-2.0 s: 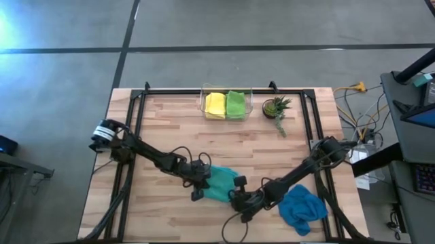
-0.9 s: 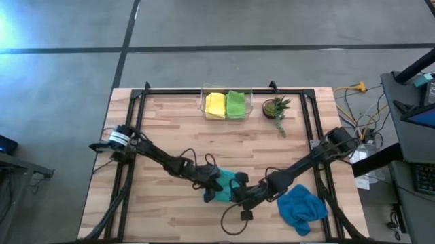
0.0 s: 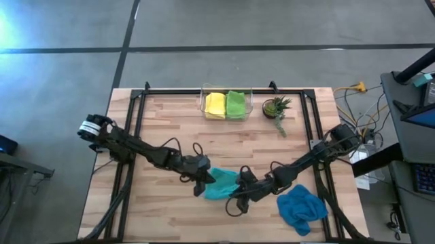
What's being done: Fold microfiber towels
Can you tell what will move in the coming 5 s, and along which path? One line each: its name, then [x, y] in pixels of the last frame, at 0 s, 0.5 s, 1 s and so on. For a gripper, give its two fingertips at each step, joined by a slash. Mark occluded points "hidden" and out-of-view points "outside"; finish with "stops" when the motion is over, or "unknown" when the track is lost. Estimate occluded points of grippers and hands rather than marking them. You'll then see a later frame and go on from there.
teal microfiber towel: [222, 183] [223, 180] [225, 180] [228, 177] [230, 174] [232, 171] [233, 170] [234, 171] [235, 174] [236, 179] [236, 182]
robot's left gripper: [215, 182]/[215, 182] [218, 178]/[218, 178] [217, 184]/[217, 184] [213, 183]/[213, 183] [206, 178]/[206, 178] [216, 184]/[216, 184] [224, 171]/[224, 171] [212, 175]/[212, 175] [219, 169]/[219, 179] [221, 171]/[222, 177] [225, 186]/[225, 186]
robot's right gripper: [230, 194]/[230, 194] [230, 188]/[230, 188] [231, 187]/[231, 187] [233, 181]/[233, 181] [238, 174]/[238, 174] [242, 169]/[242, 169] [243, 172]/[243, 172] [244, 173]/[244, 173] [245, 173]/[245, 173] [246, 174]/[246, 174] [249, 182]/[249, 182]

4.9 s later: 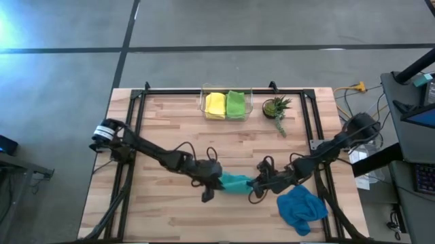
teal microfiber towel: [236, 183] [239, 180] [243, 180] [248, 178] [254, 176] [262, 173] [263, 173] [264, 172] [263, 172] [261, 173] [255, 173]
robot's left gripper: [224, 188]/[224, 188] [225, 178]/[225, 178] [233, 176]/[233, 176] [237, 172]/[237, 172] [244, 171]/[244, 171] [253, 164]/[253, 164] [256, 161]/[256, 162] [258, 159]/[259, 168] [259, 162]/[258, 173] [253, 165]/[252, 175] [240, 168]/[242, 178]
robot's right gripper: [247, 183]/[247, 183] [252, 180]/[252, 180] [256, 183]/[256, 183] [264, 183]/[264, 183] [269, 182]/[269, 182] [278, 177]/[278, 177] [279, 176]/[279, 176] [278, 176]/[278, 176] [277, 176]/[277, 176] [276, 176]/[277, 175] [273, 173]/[276, 168]

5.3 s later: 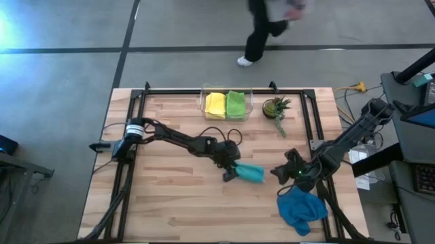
teal microfiber towel: [248, 172] [231, 163] [228, 160] [229, 161] [227, 162] [224, 163] [225, 163] [227, 164] stops
robot's left gripper: [231, 170]/[233, 178] [214, 159]/[217, 168] [222, 153]/[225, 162] [223, 165]/[224, 166] [222, 160]/[223, 165] [204, 158]/[206, 164] [205, 153]/[208, 159] [215, 168]/[218, 174] [212, 172]/[214, 177] [218, 164]/[221, 166] [219, 165]/[223, 166]
robot's right gripper: [271, 171]/[275, 168] [250, 179]/[252, 173] [229, 175]/[231, 168] [234, 167]/[234, 165] [240, 164]/[241, 162] [239, 172]/[242, 171] [237, 177]/[239, 176] [239, 161]/[240, 160] [242, 162]/[244, 161] [240, 161]/[246, 162] [235, 159]/[242, 161]

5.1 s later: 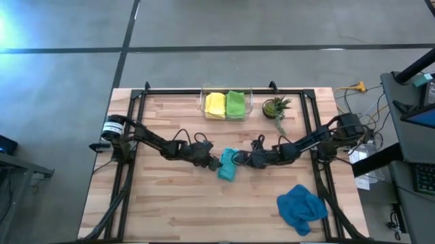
teal microfiber towel: [228, 165] [228, 165] [227, 165] [225, 165] [224, 164] [224, 166] [223, 163] [219, 145] [215, 120] [211, 100] [210, 101]
robot's left gripper: [219, 165]/[223, 166] [219, 166]/[222, 167] [219, 166]/[222, 168] [218, 167]/[221, 168] [217, 167]/[220, 169] [216, 167]/[219, 169] [205, 163]/[208, 165] [190, 159]/[192, 160] [190, 159]/[193, 160] [190, 155]/[193, 157] [190, 154]/[193, 156]
robot's right gripper: [234, 159]/[241, 161] [233, 156]/[240, 158] [226, 157]/[233, 158] [226, 158]/[231, 158] [223, 157]/[226, 157] [224, 159]/[225, 159] [224, 158]/[224, 158] [222, 149]/[222, 149] [217, 108]/[217, 108] [208, 93]/[208, 93] [216, 98]/[216, 98]

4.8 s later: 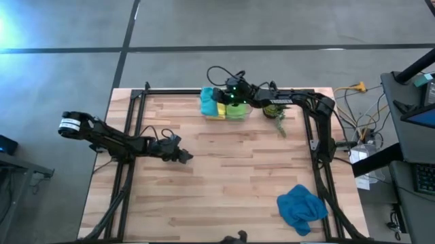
teal microfiber towel: [209, 102] [211, 100] [213, 98] [215, 97] [218, 99] [221, 101] stops
robot's right gripper: [212, 97]/[212, 97] [218, 100]/[218, 100] [214, 102]/[214, 102] [217, 93]/[220, 92] [218, 94]/[225, 93] [223, 102]/[225, 97] [220, 114]/[220, 109] [216, 101]/[216, 96] [220, 101]/[220, 96] [219, 104]/[219, 99] [214, 111]/[215, 106]

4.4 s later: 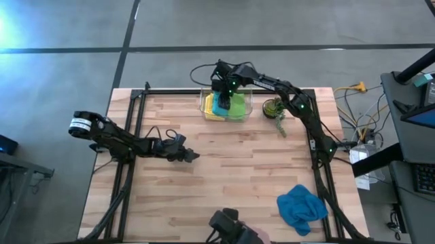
robot's left gripper: [197, 155]/[200, 155] [197, 154]/[199, 155] [197, 155]/[199, 156] [196, 155]/[199, 156] [198, 157]/[201, 159] [203, 158]/[204, 161] [202, 160]/[204, 162] stops
robot's right gripper: [219, 103]/[220, 98] [214, 114]/[214, 109] [219, 94]/[221, 89] [220, 96]/[222, 92] [238, 100]/[240, 96] [291, 177]/[291, 173] [284, 211]/[285, 206] [283, 199]/[283, 193] [283, 195]/[282, 190] [280, 200]/[278, 195] [282, 201]/[281, 196]

